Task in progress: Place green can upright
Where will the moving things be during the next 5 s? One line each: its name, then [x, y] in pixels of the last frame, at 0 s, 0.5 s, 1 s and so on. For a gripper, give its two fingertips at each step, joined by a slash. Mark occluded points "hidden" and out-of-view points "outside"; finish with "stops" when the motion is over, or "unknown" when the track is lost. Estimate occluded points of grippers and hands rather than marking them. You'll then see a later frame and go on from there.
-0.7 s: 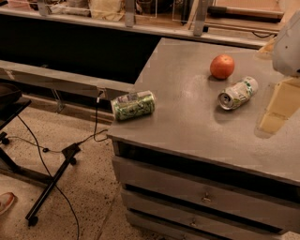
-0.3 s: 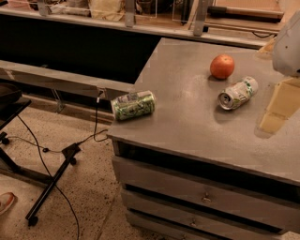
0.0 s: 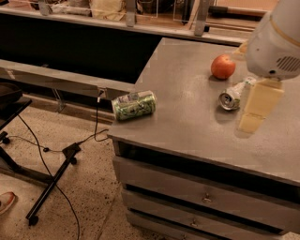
robot gripper with yellow fingers: [243, 134]/[228, 56] [187, 135]/[177, 62] [143, 131]/[136, 67] [120, 125]/[114, 72] [127, 123]/[121, 74] [130, 124]/[126, 78] [132, 127]/[128, 83] [129, 130]/[125, 86] [126, 131]/[122, 90] [123, 129]/[120, 95] [122, 123]/[120, 98]

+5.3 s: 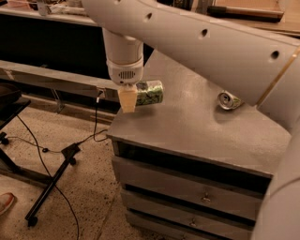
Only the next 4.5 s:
green can: [141, 93] [154, 77] [154, 77] [151, 82] [154, 83] [155, 78] [157, 83] [156, 94] [148, 103] [150, 105]
robot gripper with yellow fingers: [128, 111]/[127, 85] [140, 94]/[141, 68] [140, 91]/[139, 65] [138, 93]/[133, 68] [142, 93]/[136, 67] [143, 84]/[139, 59] [144, 86]/[143, 63] [143, 94]/[143, 72] [135, 100]/[136, 79] [141, 112]/[143, 72]

